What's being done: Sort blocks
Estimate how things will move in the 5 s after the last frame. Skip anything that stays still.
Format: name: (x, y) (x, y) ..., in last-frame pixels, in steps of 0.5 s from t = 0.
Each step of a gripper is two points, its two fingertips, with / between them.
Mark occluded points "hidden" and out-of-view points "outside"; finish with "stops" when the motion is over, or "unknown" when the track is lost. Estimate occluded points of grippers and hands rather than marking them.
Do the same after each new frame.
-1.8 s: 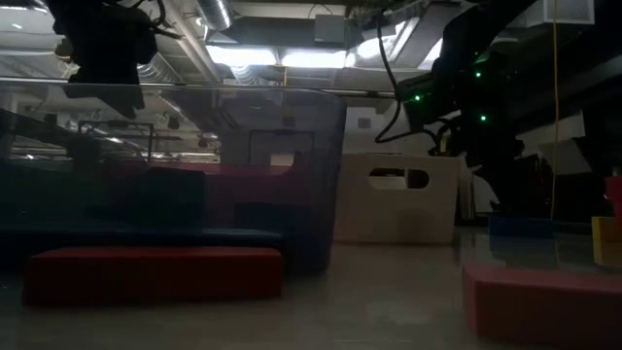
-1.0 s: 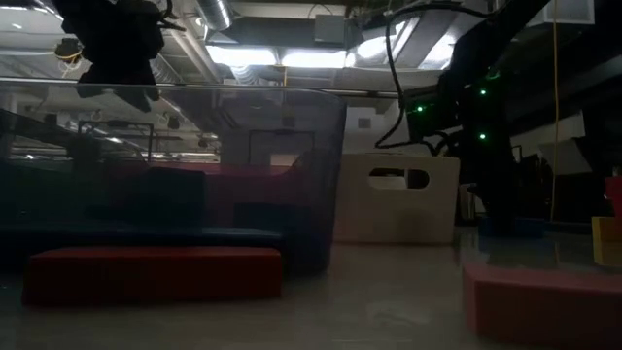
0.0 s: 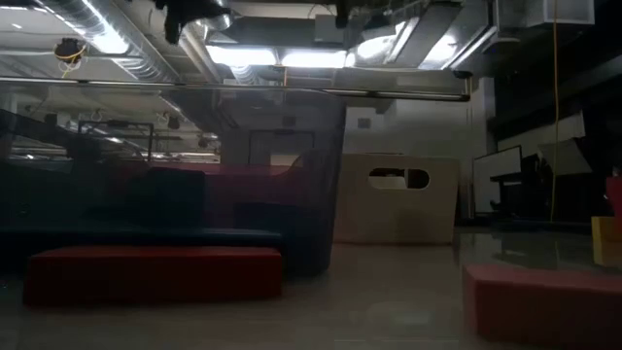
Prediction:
blue rectangular block: hidden hidden hidden hidden hidden hidden hidden hidden hidden (185, 146) (245, 207)
robot's left gripper: (229, 16)/(231, 2) outside outside outside outside outside outside (203, 8)/(200, 1) outside (144, 109)/(134, 76) (162, 111)/(152, 55)
robot's right gripper: outside outside outside outside outside outside outside outside/(357, 14) (457, 86)/(459, 91) (527, 155)/(520, 155) (534, 211)/(522, 208)

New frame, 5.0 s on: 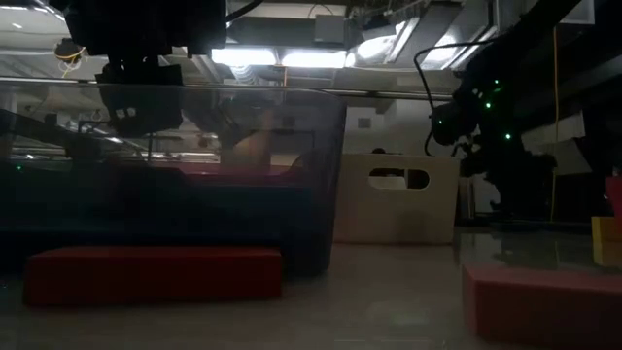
robot's left gripper: (162, 111)/(152, 55) (163, 111)/(153, 55) (176, 95)/(169, 34) (215, 67)/(211, 5) (218, 73)/(210, 14) (158, 104)/(146, 46) (139, 99)/(121, 36) outside outside (62, 51)/(58, 46) (146, 176)/(146, 176)
robot's right gripper: (534, 211)/(522, 208) (526, 229)/(515, 224) (525, 230)/(521, 228) (460, 178)/(460, 183) (335, 98)/(336, 105) (279, 125)/(284, 129) (278, 131)/(288, 136) (308, 64)/(315, 73) (327, 63)/(332, 75) stops

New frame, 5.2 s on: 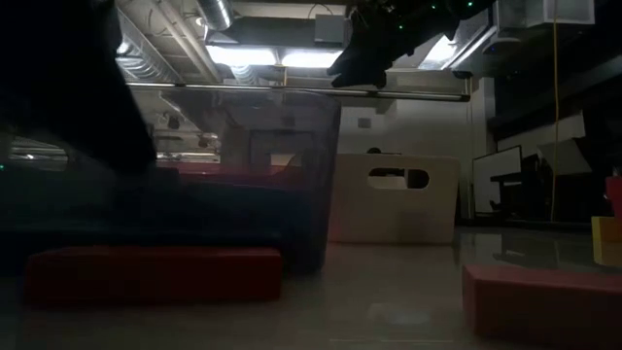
long red block: (154, 276) (154, 276) (154, 276) (154, 276) (154, 276) (149, 278) (124, 285) (99, 293) (80, 298) (81, 296) (84, 293)
robot's left gripper: (148, 165)/(148, 165) (94, 93)/(94, 93) (128, 199)/(128, 199) outside (22, 46)/(22, 46) (78, 167)/(78, 167) (104, 230)/(104, 230) outside outside (53, 222)/(53, 222) outside

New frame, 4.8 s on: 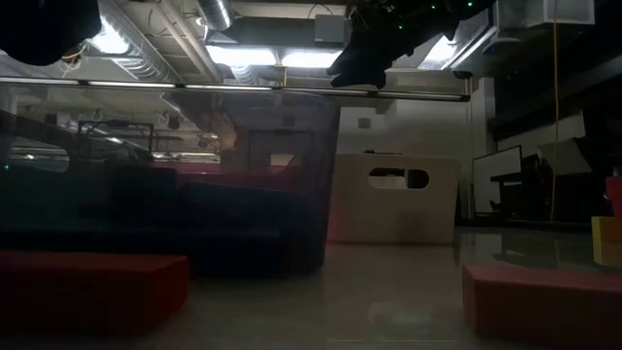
robot's left gripper: outside outside outside outside outside outside outside outside (194, 70)/(194, 67) (216, 98)/(218, 99) (217, 104)/(219, 105)
robot's right gripper: (329, 66)/(333, 78) (329, 65)/(333, 77) (329, 65)/(333, 77) (328, 60)/(332, 75) (327, 55)/(331, 72) (329, 36)/(329, 59) outside outside/(400, 9) outside/(441, 17) outside/(529, 95) (617, 179)/(559, 231)

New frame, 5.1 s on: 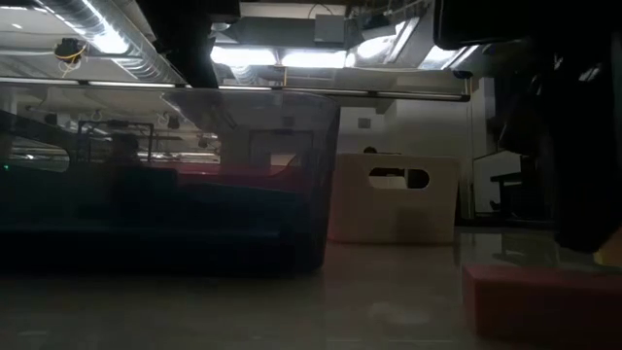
long pink block: (548, 304) (544, 280) (539, 283) (471, 191) (557, 82) (615, 117) hidden hidden hidden hidden hidden
robot's right gripper: (615, 180)/(557, 230) outside outside/(598, 310) (542, 221)/(537, 229) outside/(619, 58) outside outside outside (619, 158)/(610, 157) outside outside

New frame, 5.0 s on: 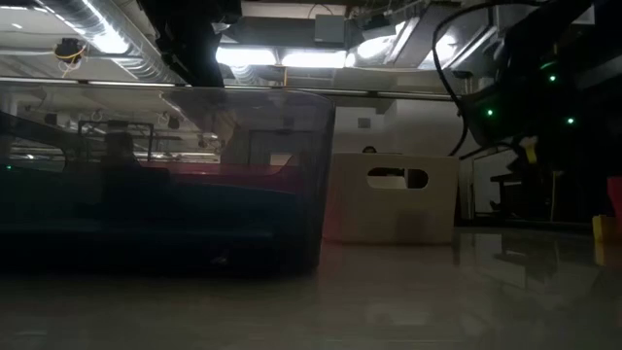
yellow block: (608, 229) (601, 227) (593, 225) (592, 226) (591, 228) (591, 229) (593, 229) (539, 212) hidden hidden hidden
robot's left gripper: (218, 103)/(224, 102) (218, 103)/(224, 102) (218, 103)/(224, 102) (218, 103)/(224, 102) (218, 103)/(224, 102) (218, 103)/(224, 102) (218, 103)/(224, 102) (218, 103)/(224, 102) (218, 103)/(224, 102) (213, 95)/(218, 92) (140, 69)/(136, 51)
robot's right gripper: outside outside/(617, 216) outside/(620, 218) (586, 208)/(584, 207) (579, 209)/(586, 207) (575, 211)/(589, 206) (592, 232)/(604, 227) (537, 216)/(547, 221) (378, 109)/(385, 126) (344, 74)/(355, 106) outside/(385, 16)

